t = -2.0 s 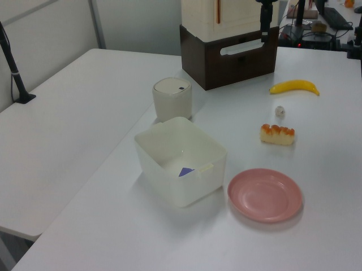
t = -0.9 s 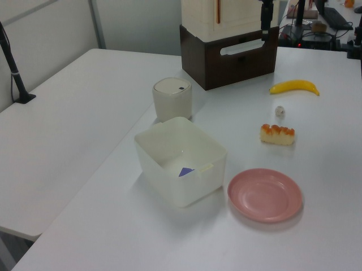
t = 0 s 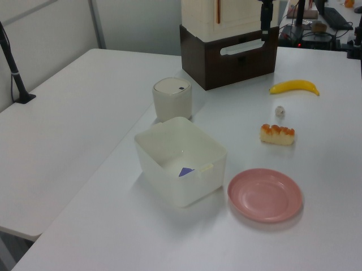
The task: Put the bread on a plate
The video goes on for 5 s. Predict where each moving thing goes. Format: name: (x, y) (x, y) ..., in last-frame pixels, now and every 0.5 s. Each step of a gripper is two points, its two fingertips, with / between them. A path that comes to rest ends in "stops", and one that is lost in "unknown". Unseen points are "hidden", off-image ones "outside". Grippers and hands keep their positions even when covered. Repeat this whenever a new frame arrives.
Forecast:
gripper: (267, 30)/(265, 41) (267, 30)/(265, 41) (266, 30)/(265, 41) (266, 30)/(265, 41) (266, 31)/(265, 42) (276, 39)/(276, 49) (280, 53)/(284, 63) (279, 66)/(284, 77) (276, 75)/(281, 87) (279, 93)/(283, 106) (280, 104)/(283, 117)

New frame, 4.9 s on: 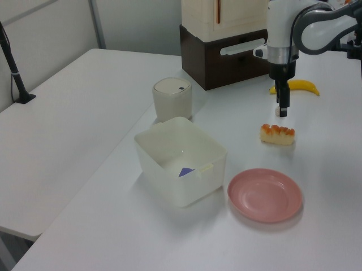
golden bread roll: (277, 134) (277, 134) (277, 134) (277, 134) (277, 134) (277, 132) (274, 126) (269, 108) (265, 91) (264, 103) (266, 119)
gripper: (280, 103)/(283, 116) (282, 110)/(285, 124) (280, 120)/(283, 134) (277, 122)/(280, 136) (278, 126)/(281, 140) (277, 134)/(280, 141) (276, 134)/(278, 137) (270, 114)/(271, 116) (266, 96)/(267, 98) (263, 108)/(264, 110) (265, 126)/(267, 128)

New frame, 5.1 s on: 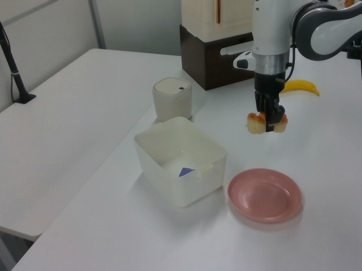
golden bread roll: (267, 123) (274, 140) (274, 152) (271, 164) (271, 173) (276, 191) (279, 197) stops
gripper: (267, 129)/(269, 131) (274, 144)/(276, 147) (274, 156)/(276, 159) (273, 169)/(275, 172) (270, 172)/(274, 175) (265, 164)/(281, 181) (265, 163)/(279, 180) (255, 131)/(266, 149) (245, 97)/(250, 114) (247, 76)/(245, 90) (258, 59)/(252, 73)

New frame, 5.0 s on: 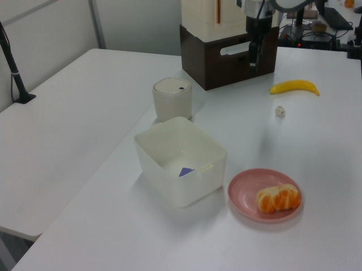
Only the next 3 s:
gripper: (259, 57)/(254, 71) (269, 34)/(263, 46) (278, 25)/(273, 37) (277, 26)/(273, 37) (273, 30)/(268, 41) (274, 30)/(268, 40) (279, 33)/(273, 44)

